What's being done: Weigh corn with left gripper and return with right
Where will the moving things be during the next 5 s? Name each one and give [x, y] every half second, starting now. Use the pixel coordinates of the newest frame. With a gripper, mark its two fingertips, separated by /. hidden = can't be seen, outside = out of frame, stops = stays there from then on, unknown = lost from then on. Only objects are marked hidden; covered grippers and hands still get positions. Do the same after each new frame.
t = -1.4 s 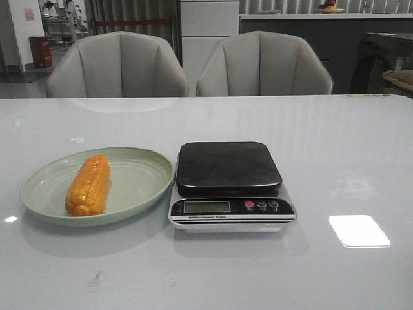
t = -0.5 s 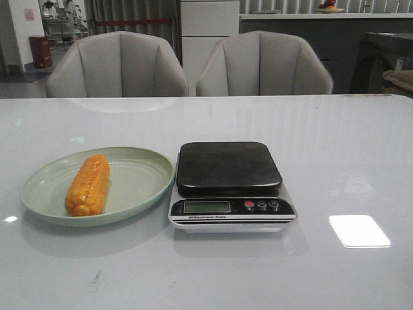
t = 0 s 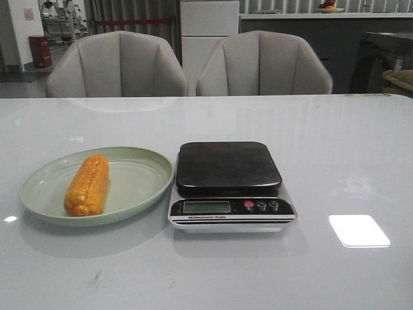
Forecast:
orange corn cob: [88, 185] [88, 185] [88, 185] [88, 185] [88, 185] [88, 185] [88, 185] [87, 186] [130, 141] [195, 142] [214, 153]
robot's left gripper: outside outside outside outside outside outside/[5, 88] [58, 157]/[105, 156] [75, 209]/[114, 210] [126, 165]/[149, 165] [198, 159]/[220, 157] [212, 175]/[247, 170]

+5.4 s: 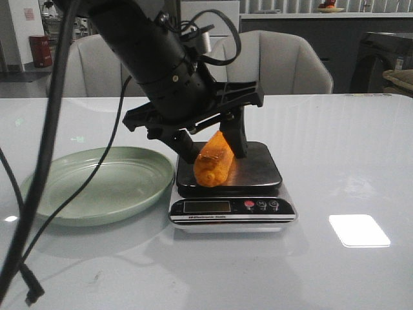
robot's left gripper: [213, 162]/[249, 158] [155, 89]/[194, 84] [26, 36]/[70, 27] outside outside stops
robot's right gripper: outside outside outside outside outside outside outside outside [400, 60]/outside [223, 77]/[272, 85] [212, 114]/[257, 120]

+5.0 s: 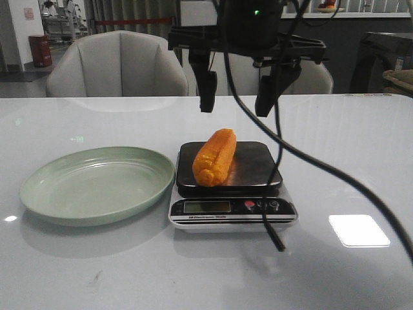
orange corn cob: [215, 158] [214, 158] [178, 152] [113, 158] [100, 185] stops
robot's right gripper: [212, 117]/[257, 122] [199, 170]/[244, 172] [163, 166]/[199, 170] [85, 191]/[125, 194] [83, 181]/[137, 184] [126, 87]/[184, 88] [246, 130]/[302, 123] [376, 50]/outside outside outside outside

